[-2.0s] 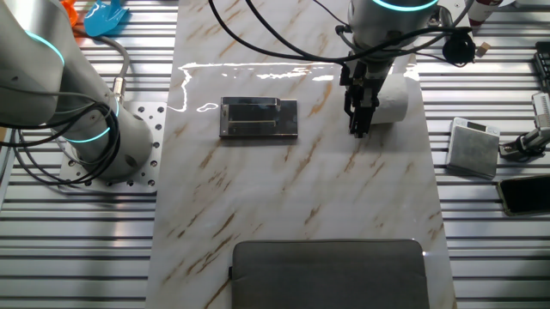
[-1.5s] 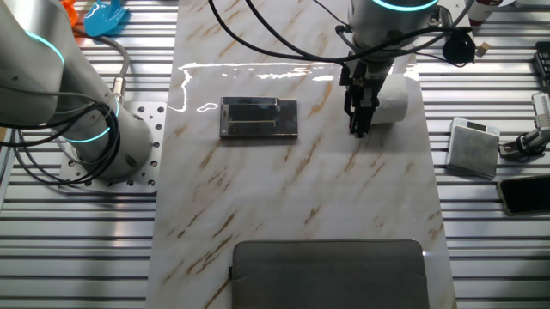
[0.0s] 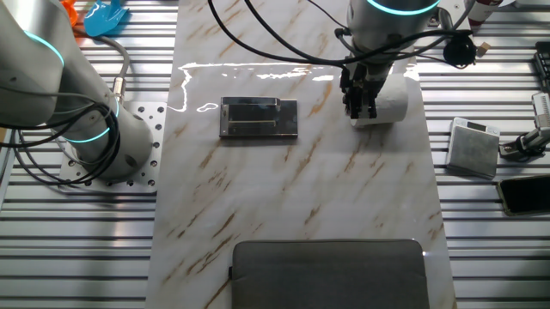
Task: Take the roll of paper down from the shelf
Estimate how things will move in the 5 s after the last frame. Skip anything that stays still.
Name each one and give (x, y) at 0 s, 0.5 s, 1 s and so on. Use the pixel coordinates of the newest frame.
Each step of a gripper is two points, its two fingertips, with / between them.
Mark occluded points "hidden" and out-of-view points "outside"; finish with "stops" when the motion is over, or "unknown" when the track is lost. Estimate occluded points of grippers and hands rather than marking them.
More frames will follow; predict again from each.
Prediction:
gripper: (350, 111)/(350, 113) (350, 112)/(350, 112) (350, 112)/(350, 112) (348, 112)/(348, 112) (348, 112)/(348, 112) (353, 114)/(353, 114) (375, 113)/(375, 113) (401, 111)/(401, 111) (413, 105)/(413, 105) (411, 100)/(411, 100) (417, 96)/(417, 96)

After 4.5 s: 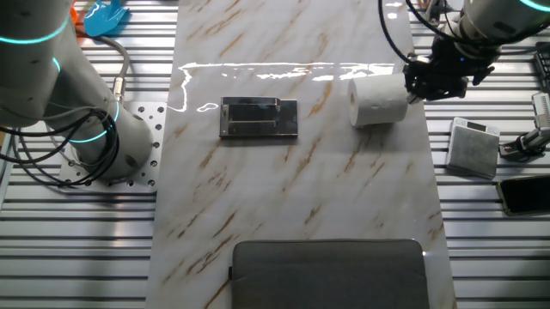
gripper: (411, 100)/(411, 100) (417, 96)/(417, 96) (415, 91)/(425, 95) (412, 88)/(424, 93) (412, 88)/(424, 93) (412, 88)/(424, 93) (412, 88)/(424, 93) (403, 82)/(419, 91) (398, 85)/(414, 94) stops

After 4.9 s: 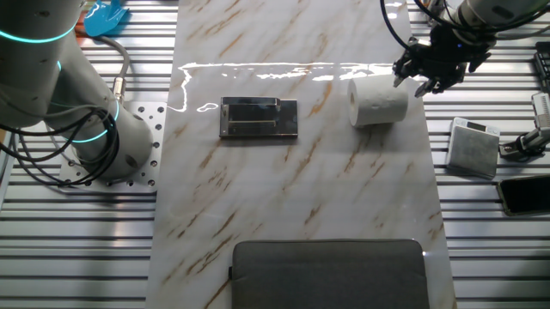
gripper: (397, 85)/(414, 93) (397, 85)/(414, 93) (396, 86)/(413, 93) (397, 86)/(414, 92) (399, 83)/(416, 89) (397, 77)/(413, 83) (395, 77)/(411, 82) (393, 77)/(409, 82) (388, 77)/(412, 85) (385, 80)/(404, 86) (387, 81)/(403, 85)

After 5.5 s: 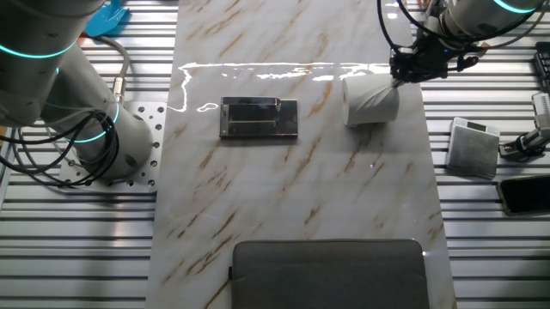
gripper: (393, 84)/(395, 84) (394, 84)/(394, 84) (393, 82)/(398, 84) (391, 79)/(416, 87) (385, 75)/(428, 99) (388, 69)/(418, 108) (390, 58)/(405, 102) (390, 53)/(402, 95) stops

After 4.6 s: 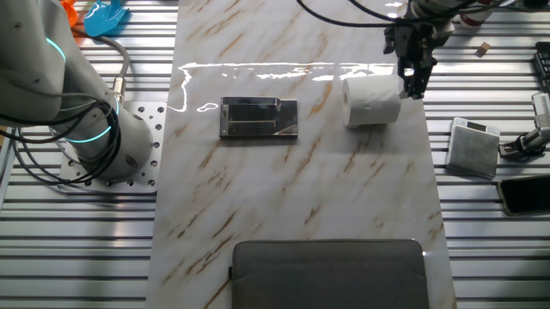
gripper: (388, 53)/(403, 95) (390, 53)/(401, 96) (390, 53)/(402, 96) (390, 53)/(403, 96) (390, 53)/(403, 96) (391, 52)/(401, 96) (391, 52)/(401, 96) (391, 52)/(401, 96) (391, 52)/(401, 96) (386, 54)/(393, 97) (387, 55)/(392, 97)

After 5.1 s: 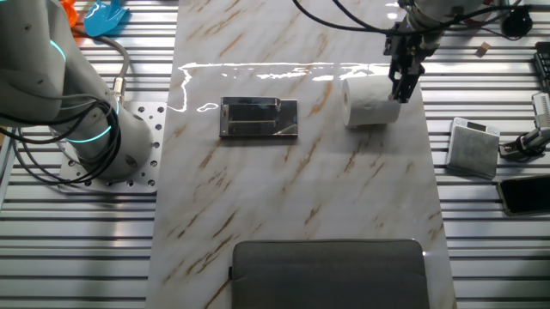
white paper roll: (371, 100) (371, 100) (371, 100) (371, 100) (371, 100) (371, 100) (371, 100) (371, 100) (368, 98) (355, 98) (343, 98)
gripper: (387, 55)/(392, 98) (385, 62)/(390, 104) (379, 68)/(384, 109) (374, 70)/(379, 111) (370, 73)/(375, 112) (369, 75)/(374, 114) (368, 78)/(374, 111) (369, 80)/(374, 108) (366, 78)/(370, 106) (353, 77)/(357, 106) (339, 79)/(343, 108)

